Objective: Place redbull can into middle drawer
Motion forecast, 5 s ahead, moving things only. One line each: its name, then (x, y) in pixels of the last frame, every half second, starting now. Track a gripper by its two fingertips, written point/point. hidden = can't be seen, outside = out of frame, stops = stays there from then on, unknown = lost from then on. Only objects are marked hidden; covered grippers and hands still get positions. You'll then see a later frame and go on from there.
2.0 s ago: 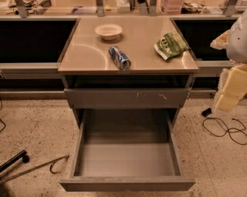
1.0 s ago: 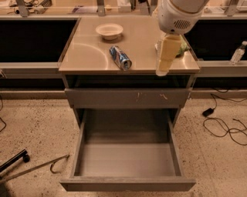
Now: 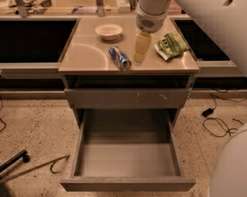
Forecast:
robot gripper with yellow fingers: (138, 64)/(139, 20) (135, 64)/(141, 22) (126, 63)/(140, 27) (116, 62)/(137, 33) (113, 62)/(135, 35) (109, 62)/(132, 38) (104, 63)/(129, 41) (101, 65)/(127, 45) (104, 65)/(126, 49) (110, 64)/(124, 54) (112, 68)/(123, 58)

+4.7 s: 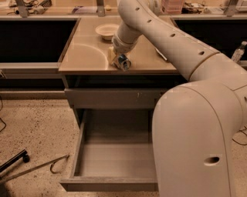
blue and silver Red Bull can: (120, 59) (123, 66) (132, 75) (132, 84) (136, 90) (138, 101) (138, 116) (135, 125) (130, 139) (126, 144) (123, 148)
robot gripper with yellow fingers: (112, 64)/(123, 55) (115, 71)/(125, 61) (122, 81)/(131, 70) (123, 90)/(131, 78) (127, 96)/(134, 83) (129, 107)/(136, 94) (129, 119)/(136, 109) (127, 129)/(133, 119) (122, 141)/(129, 133) (118, 146)/(125, 139) (116, 150)/(123, 143)

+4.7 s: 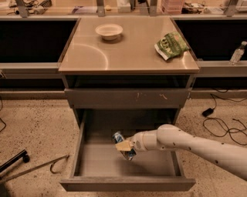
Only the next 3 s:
blue and silver Red Bull can: (124, 146) (123, 150) (122, 154) (121, 156) stops
robot gripper with yellow fingers: (117, 148)/(123, 140) (116, 151)/(123, 144) (115, 154)/(122, 148) (114, 157)/(121, 151) (113, 157)/(121, 150) (113, 157)/(124, 151) (108, 160)/(128, 151)

